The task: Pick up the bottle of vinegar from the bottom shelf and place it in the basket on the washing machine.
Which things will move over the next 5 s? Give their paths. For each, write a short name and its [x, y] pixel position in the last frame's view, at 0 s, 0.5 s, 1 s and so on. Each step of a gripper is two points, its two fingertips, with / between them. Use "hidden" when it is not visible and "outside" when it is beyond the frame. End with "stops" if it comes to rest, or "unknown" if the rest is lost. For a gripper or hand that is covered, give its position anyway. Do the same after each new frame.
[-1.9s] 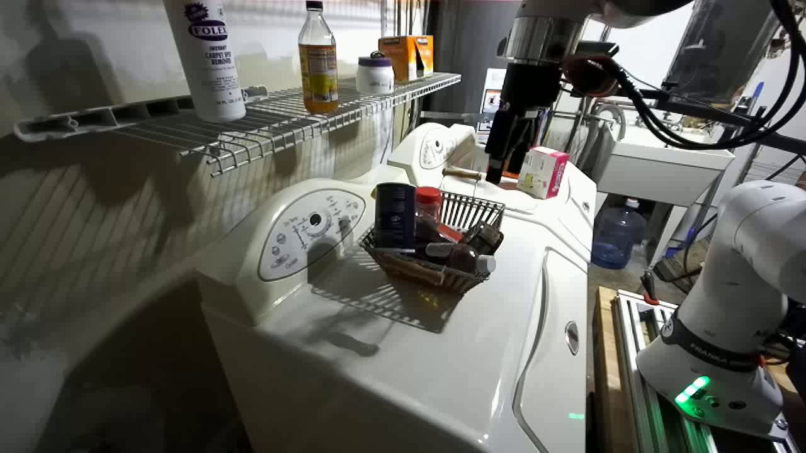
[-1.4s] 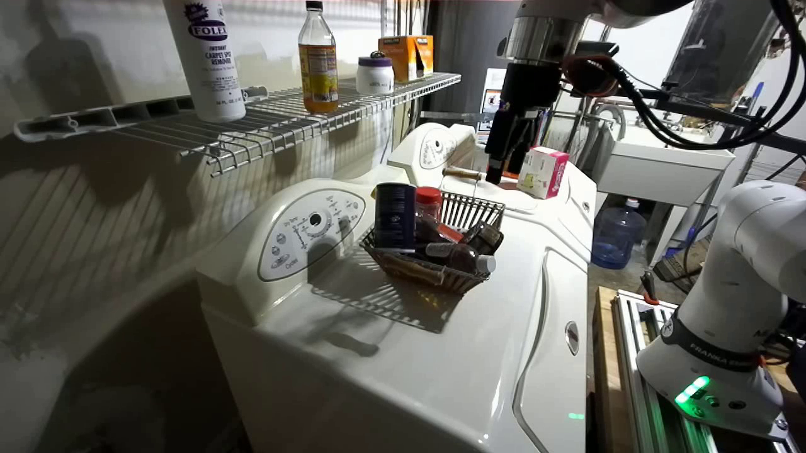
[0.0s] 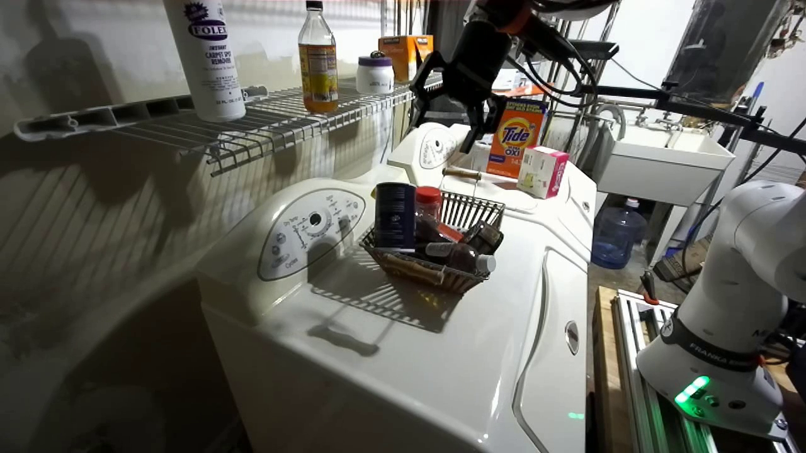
gripper: [462, 153]/[417, 129] [431, 137]/[386, 109] [415, 94]/[376, 67] [402, 77]/[372, 55] [395, 68]/[368, 46] [369, 30]/[358, 13] [339, 11]/[337, 1] [320, 9]/[322, 4] [308, 10]/[314, 7] [299, 12]/[305, 11] [296, 10]/[297, 10]

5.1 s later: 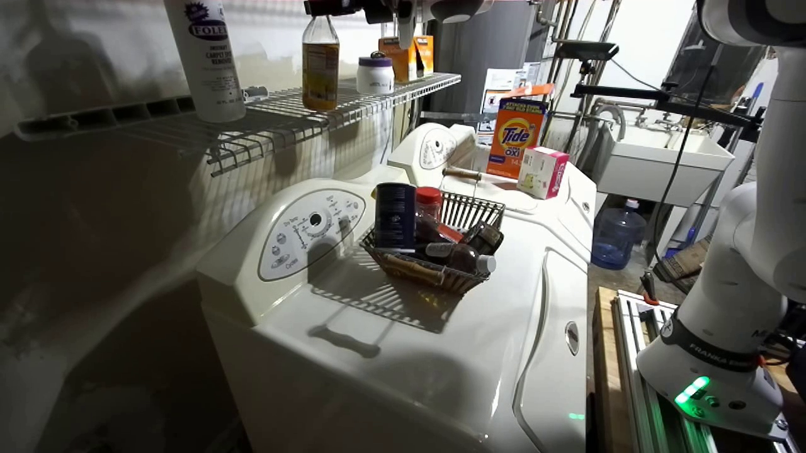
clear bottle of amber vinegar: [320, 62] [319, 62] [316, 63] [315, 63] [315, 63] [315, 63] [315, 63] [317, 63] [331, 64] [345, 65] [359, 67]
gripper: [296, 10]/[297, 10] [294, 9]/[297, 9] [296, 9]/[304, 8] [300, 14]/[307, 13] [302, 16]/[307, 15] [300, 14]/[304, 13] [298, 13]/[300, 13] [302, 13]/[303, 12] [322, 15]/[322, 14] [329, 12]/[329, 10] [347, 18]/[347, 16]

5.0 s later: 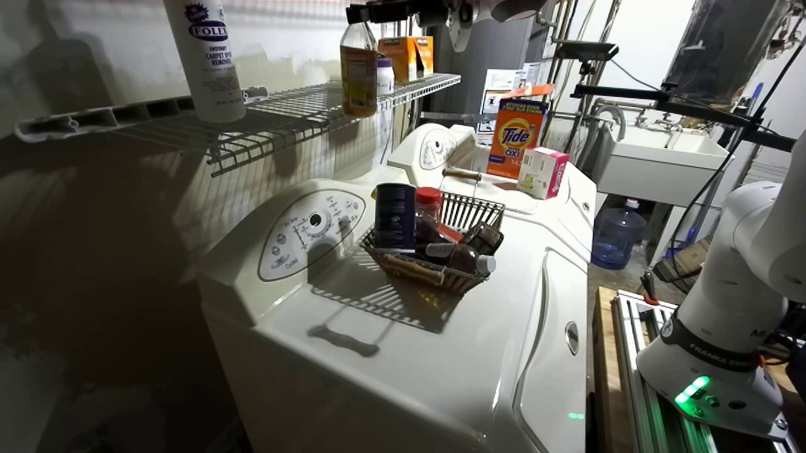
clear bottle of amber vinegar: [359, 67] [384, 86] [408, 111] [413, 113] [432, 147] [453, 158] [474, 169] [472, 188] [463, 199] [462, 219] [462, 220]
gripper: [347, 18]/[347, 16] [376, 40]/[374, 38] [399, 69]/[396, 66] [404, 69]/[400, 66] [428, 109]/[420, 106] [465, 121]/[454, 116] [478, 140]/[467, 135] [475, 165]/[464, 158] [467, 169]/[455, 161] [476, 157]/[453, 140] [489, 147]/[462, 125]

